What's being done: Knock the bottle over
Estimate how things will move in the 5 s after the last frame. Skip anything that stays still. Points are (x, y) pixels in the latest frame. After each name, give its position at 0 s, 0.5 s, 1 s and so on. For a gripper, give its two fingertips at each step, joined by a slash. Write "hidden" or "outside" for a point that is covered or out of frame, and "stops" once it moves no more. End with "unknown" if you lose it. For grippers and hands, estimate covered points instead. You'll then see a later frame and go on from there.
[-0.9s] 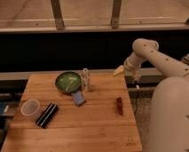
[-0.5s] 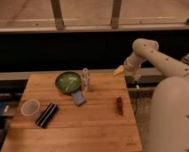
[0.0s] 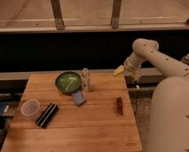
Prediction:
robot's right gripper: (114, 77)/(130, 77) (114, 77)/(130, 77) (117, 77)/(126, 77) (121, 76)/(122, 76) (109, 72)/(110, 72) (105, 73)/(106, 73) (99, 75)/(99, 75) (92, 74)/(93, 74) (89, 75)/(90, 75) (95, 81)/(96, 81) (97, 81)/(98, 80)

